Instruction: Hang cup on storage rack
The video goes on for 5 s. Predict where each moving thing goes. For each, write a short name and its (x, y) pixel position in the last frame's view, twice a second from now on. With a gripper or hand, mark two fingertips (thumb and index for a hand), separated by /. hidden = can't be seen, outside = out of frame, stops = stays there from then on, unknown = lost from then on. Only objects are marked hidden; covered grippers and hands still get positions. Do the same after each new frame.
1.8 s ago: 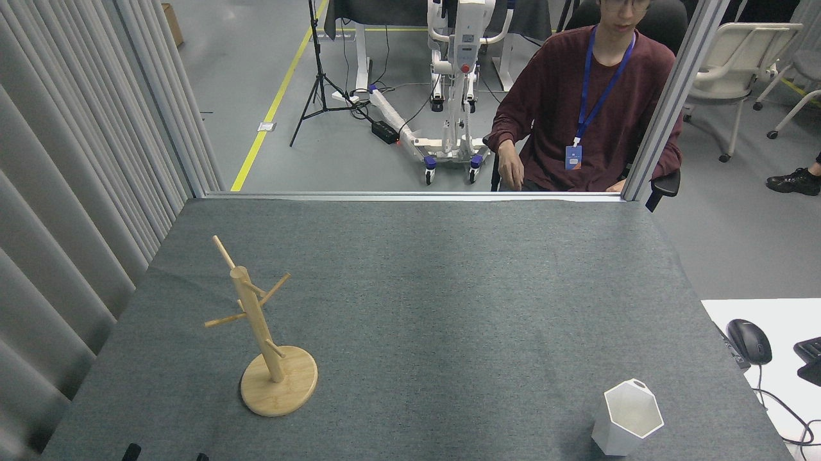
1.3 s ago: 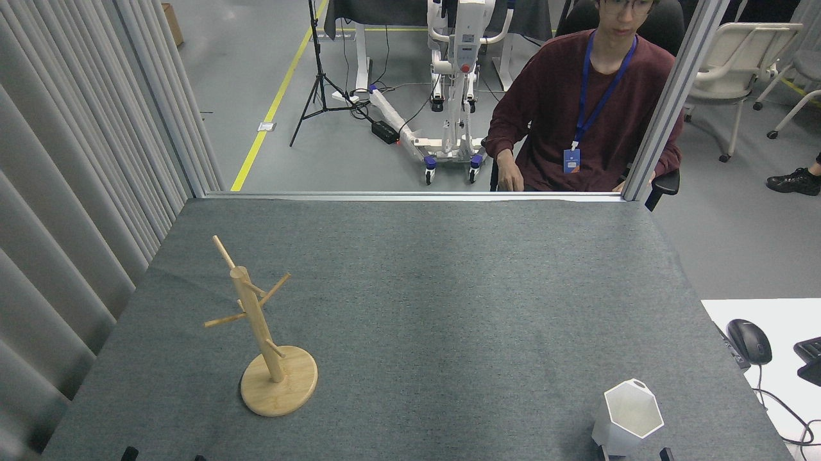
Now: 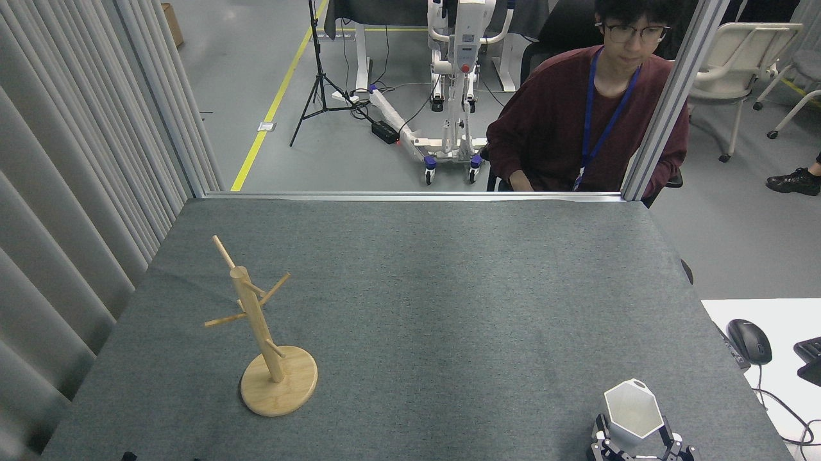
white hexagonal cup: (627, 417) (631, 410) (595, 363) (484, 353) (412, 376) (376, 393) (359, 406) (345, 420) stops
hand on the left: (531, 191)/(526, 200) (531, 191)/(526, 200) (566, 186)/(571, 194) (560, 188)/(564, 196) (562, 187)/(566, 195) (562, 187)/(565, 195) (561, 187)/(564, 195) (561, 187)/(564, 195) (561, 187)/(564, 195) (556, 187)/(557, 195) (547, 188)/(546, 197)
hand on the right: outside outside (580, 185)/(572, 189) (577, 189)/(568, 193) (576, 185)/(567, 191) (576, 184)/(567, 190) (575, 184)/(566, 190) (575, 184)/(566, 190) (574, 184)/(565, 190) (566, 185)/(558, 190) (557, 187)/(549, 191)
robot's left gripper: (135, 451)/(197, 456) (156, 441)/(217, 450) (306, 412)/(358, 444) (341, 411)/(392, 449) (341, 411)/(392, 449) (340, 410)/(391, 448) (341, 406)/(393, 444) (342, 405)/(395, 443) (346, 403)/(395, 439) (361, 402)/(381, 415) (371, 408)/(372, 408)
robot's right gripper: (644, 410)/(608, 410) (638, 403)/(611, 402) (597, 348)/(568, 349) (488, 348)/(459, 357) (417, 370)/(386, 385) (383, 384)/(351, 404) (365, 399)/(334, 421) (349, 413)/(317, 438) (352, 415)/(316, 441) (353, 414)/(317, 440) (362, 411)/(312, 449)

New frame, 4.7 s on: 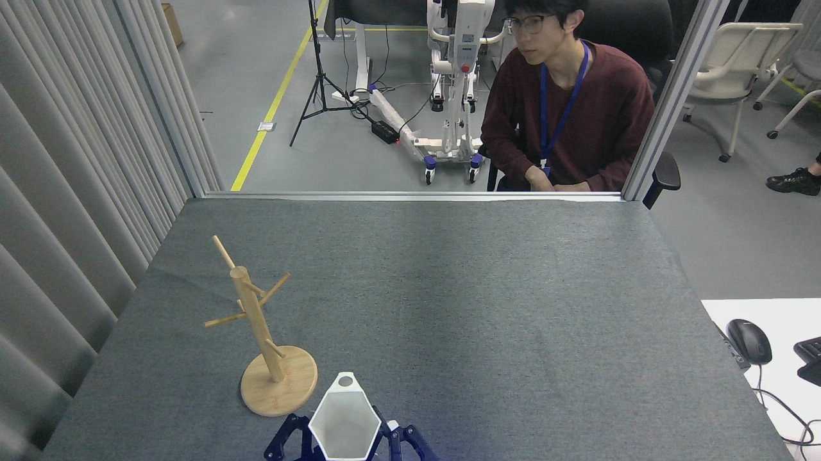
white hexagonal cup: (345, 420) (349, 421) (356, 426) (359, 429) (355, 427) (306, 415) (215, 395) (192, 364) (206, 350) (230, 343) (232, 342)
hand on the left: (553, 187)/(553, 196) (544, 188)/(543, 197) (537, 188)/(534, 197) (529, 188)/(525, 197) (525, 188)/(521, 197) stops
robot's left gripper: (371, 407)/(372, 408) (373, 409)/(374, 409) (382, 413)/(383, 414) (381, 416)/(382, 417) (377, 413)/(379, 415) (350, 401)/(352, 403) (223, 380)/(227, 382) (196, 344)/(202, 346) (210, 332)/(216, 334) (209, 327)/(262, 347) (209, 323)/(266, 344)
robot's right gripper: (353, 413)/(317, 440) (369, 410)/(310, 455) (372, 408)/(312, 454) (378, 411)/(315, 460) (495, 364)/(430, 384) (625, 447)/(564, 447) (646, 453)/(585, 453) stops

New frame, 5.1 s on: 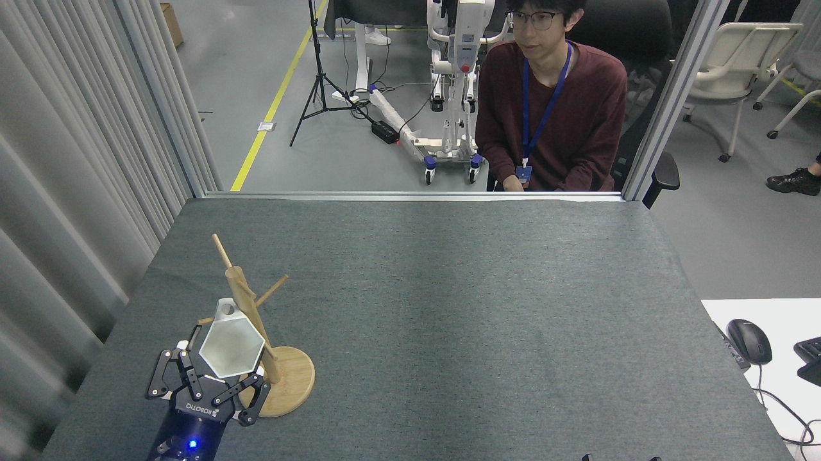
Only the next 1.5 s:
robot's left gripper: (206, 323)/(264, 343) (192, 342)/(252, 361) (181, 381)/(243, 398) (172, 444)/outside

